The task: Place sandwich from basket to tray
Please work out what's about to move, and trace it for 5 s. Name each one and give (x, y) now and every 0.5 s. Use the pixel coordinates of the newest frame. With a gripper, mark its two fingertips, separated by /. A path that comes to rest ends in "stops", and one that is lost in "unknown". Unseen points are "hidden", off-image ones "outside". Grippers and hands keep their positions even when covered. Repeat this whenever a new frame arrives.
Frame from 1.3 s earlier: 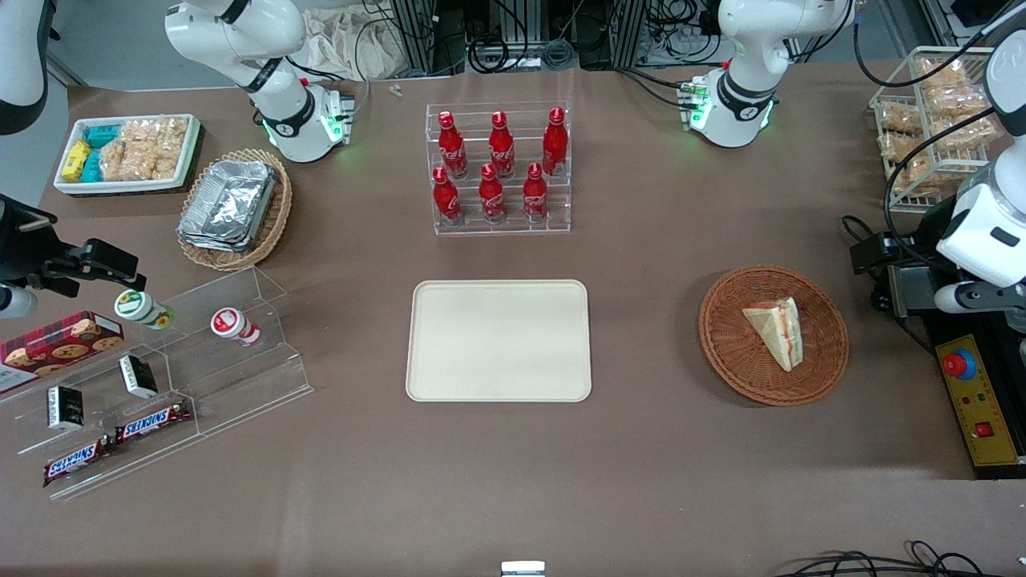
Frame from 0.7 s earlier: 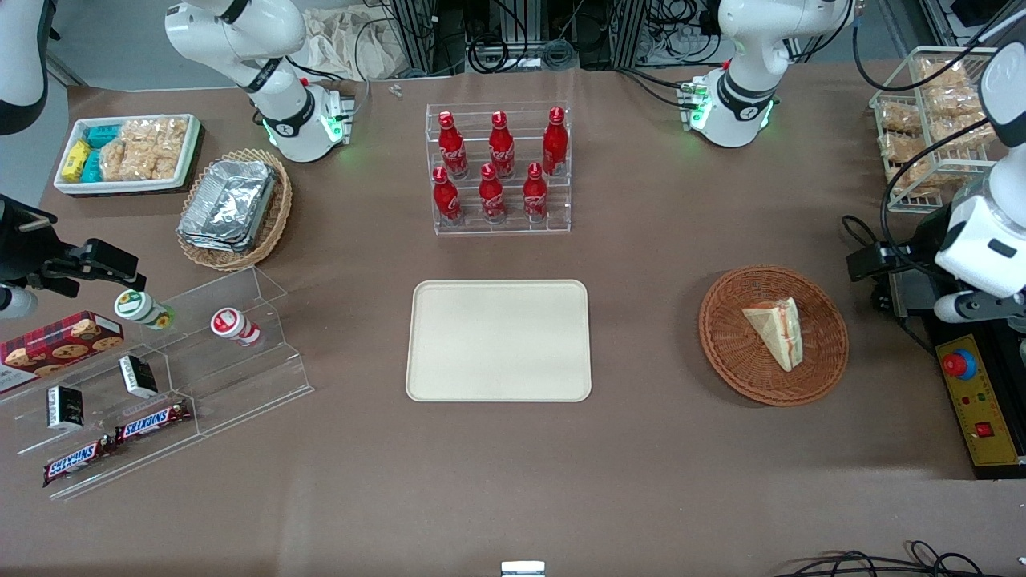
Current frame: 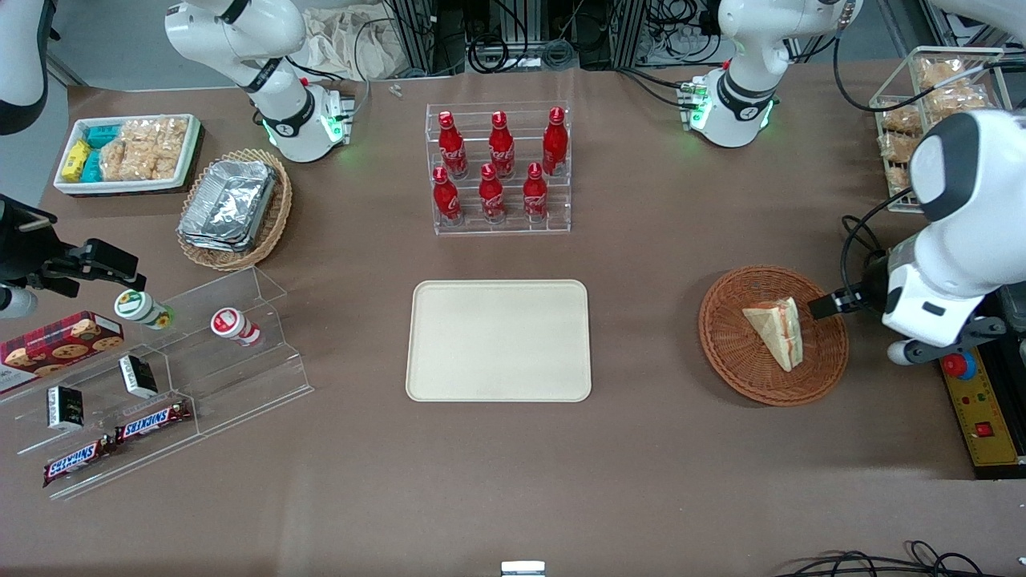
wrapped triangular sandwich: (778, 330) (778, 330) (778, 330) (785, 327) (798, 323) (810, 318) hidden hidden hidden hidden hidden
gripper: (817, 320)/(869, 302) (783, 337)/(824, 316) (776, 336)/(812, 315) (769, 337)/(804, 316) (767, 334)/(783, 324) (808, 313)/(819, 309) (738, 293)/(750, 292) (594, 319)/(605, 318) (565, 322)/(575, 322) (557, 323)/(566, 323) (549, 330)/(580, 326)

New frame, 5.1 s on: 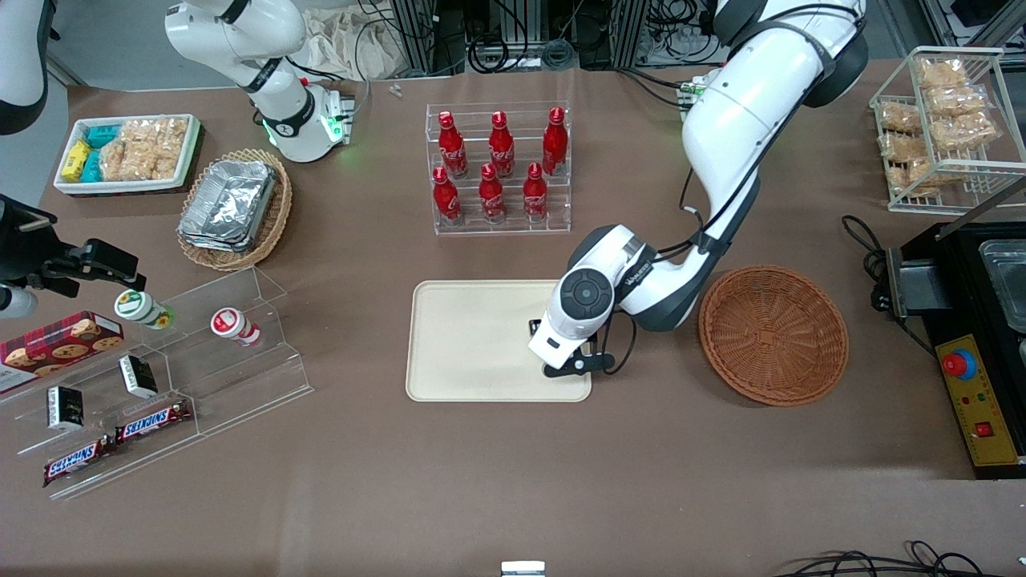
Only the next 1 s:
gripper: (545, 335)/(583, 328) (603, 323)/(654, 307) (733, 280)/(792, 268)

